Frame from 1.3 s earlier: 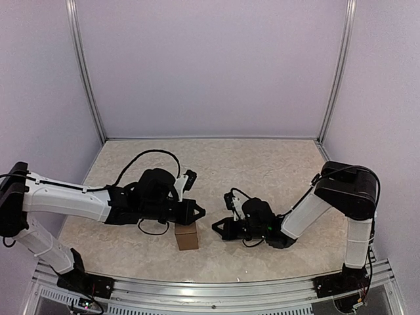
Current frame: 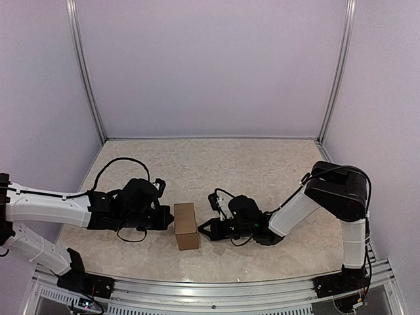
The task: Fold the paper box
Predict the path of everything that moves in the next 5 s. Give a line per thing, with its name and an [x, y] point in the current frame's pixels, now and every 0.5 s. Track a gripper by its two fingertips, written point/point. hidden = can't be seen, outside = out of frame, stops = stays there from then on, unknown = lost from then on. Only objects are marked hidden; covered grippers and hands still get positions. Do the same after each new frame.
brown cardboard box: [186, 226] [194, 224] [198, 226] [203, 230] [203, 230] [202, 230] [204, 229] [205, 220] [207, 208] stops
robot's left gripper: [173, 218]/[173, 218] [189, 213]/[189, 213] [198, 214]/[198, 214] [203, 214]/[203, 214] [193, 206]/[193, 206] [172, 217]/[172, 217] [184, 229]/[184, 229] [186, 217]/[186, 217] [190, 198]/[190, 198] [174, 193]/[180, 193] [147, 158]/[174, 159]
robot's right gripper: [199, 229]/[199, 229] [198, 230]/[198, 230] [208, 230]/[208, 230] [222, 228]/[222, 228] [238, 228]/[239, 228] [231, 223]/[231, 223] [222, 223]/[223, 223] [219, 219]/[219, 219] [224, 201]/[225, 201] [229, 194]/[241, 191] [244, 168]/[270, 162]

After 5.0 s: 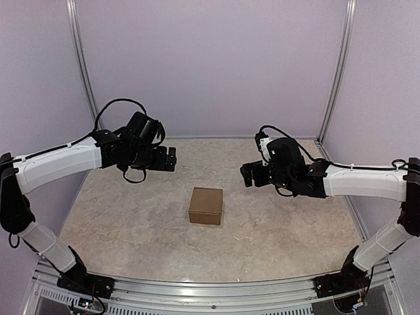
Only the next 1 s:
robot's left gripper: [148, 160]/[175, 161] [115, 133]/[141, 128] [89, 129]/[116, 125]
robot's right gripper: [242, 170]/[268, 163] [288, 133]/[319, 132] [307, 145]/[338, 139]

